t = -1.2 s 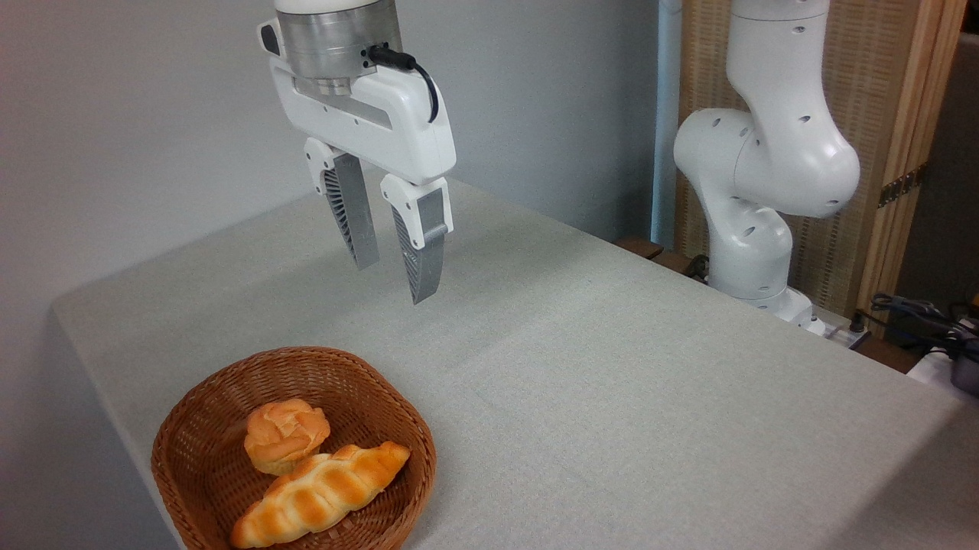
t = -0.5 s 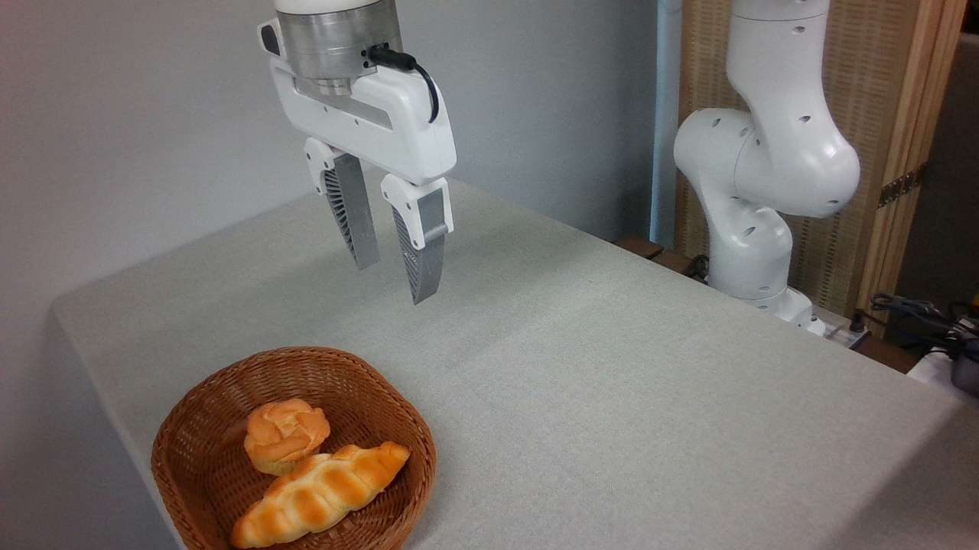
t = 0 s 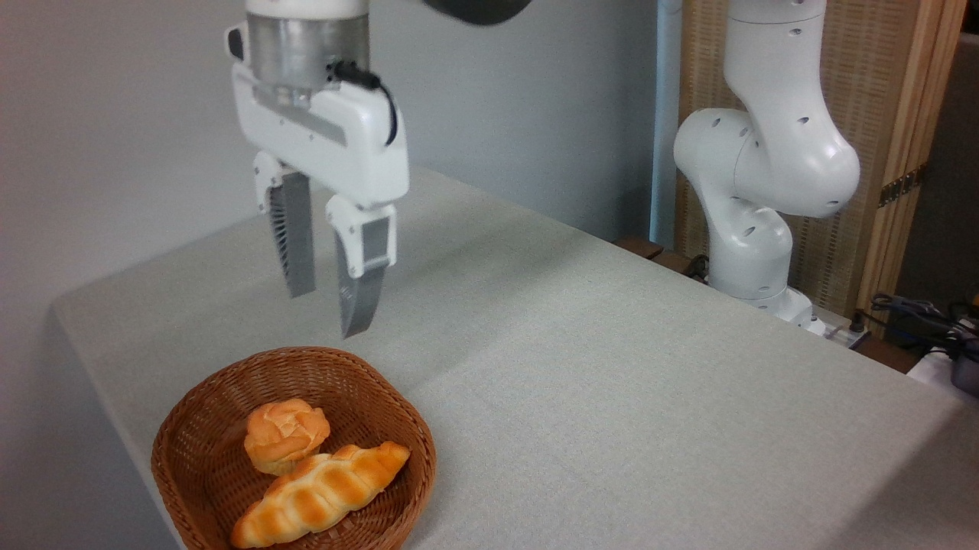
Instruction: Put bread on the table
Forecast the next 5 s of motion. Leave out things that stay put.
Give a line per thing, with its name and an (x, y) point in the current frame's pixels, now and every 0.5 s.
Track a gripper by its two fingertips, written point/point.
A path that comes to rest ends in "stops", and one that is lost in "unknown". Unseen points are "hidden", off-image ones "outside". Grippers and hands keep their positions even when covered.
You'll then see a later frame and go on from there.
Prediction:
round bread roll: (286, 435) (286, 435) (285, 434) (283, 433) (284, 434) (284, 435) (283, 434) (321, 361) (390, 311) (436, 307) (449, 319)
robot gripper: (300, 295)/(352, 336) (252, 370)/(289, 416) (259, 393)/(290, 436) (266, 416)/(292, 457) (271, 426)/(291, 459) (275, 432)/(289, 455) (277, 435)/(284, 451) (311, 359)/(325, 370) (379, 310)/(392, 320) (426, 307)/(438, 319) (419, 301)/(439, 317)

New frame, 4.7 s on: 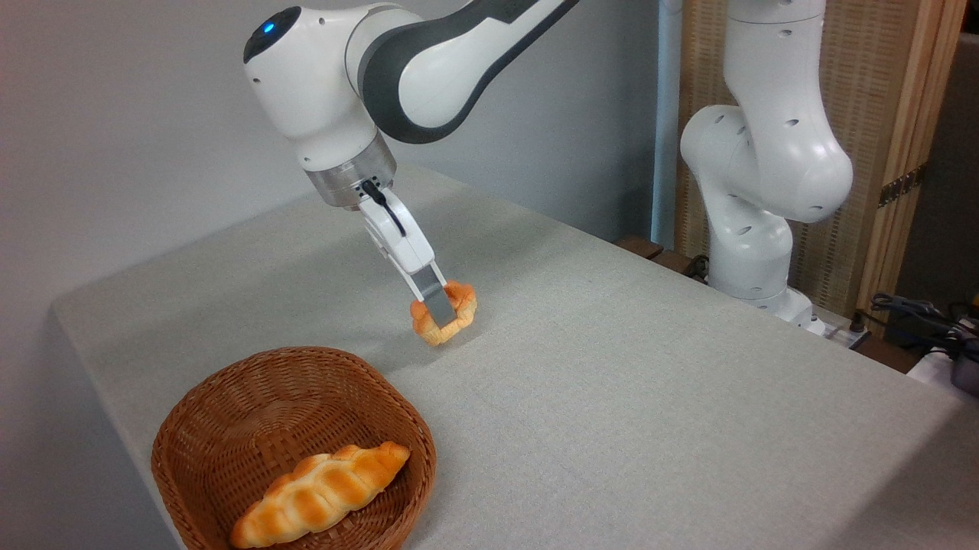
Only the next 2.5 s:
round bread roll: (444, 313) (452, 323) (461, 333) (470, 342) stops
robot gripper: (433, 313)/(445, 325) (409, 292)/(435, 312) (386, 271)/(426, 298) (363, 251)/(416, 284) stops

